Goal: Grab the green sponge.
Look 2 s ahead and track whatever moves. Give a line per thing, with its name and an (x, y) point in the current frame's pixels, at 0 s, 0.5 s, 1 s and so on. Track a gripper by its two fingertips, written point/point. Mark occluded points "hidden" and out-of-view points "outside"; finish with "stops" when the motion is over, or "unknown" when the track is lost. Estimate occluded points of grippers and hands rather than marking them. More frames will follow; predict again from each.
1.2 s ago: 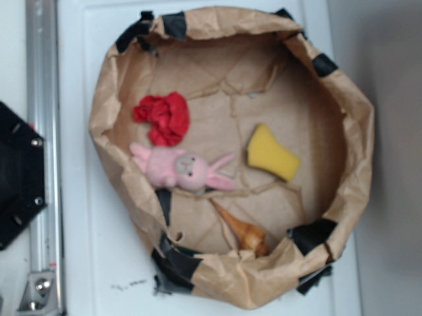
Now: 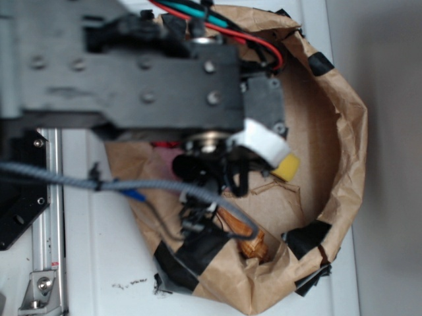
black robot gripper: (196, 194)/(226, 115) (234, 180)/(263, 112) (260, 175)/(282, 124) (268, 173)/(283, 136) (269, 172)/(284, 139)

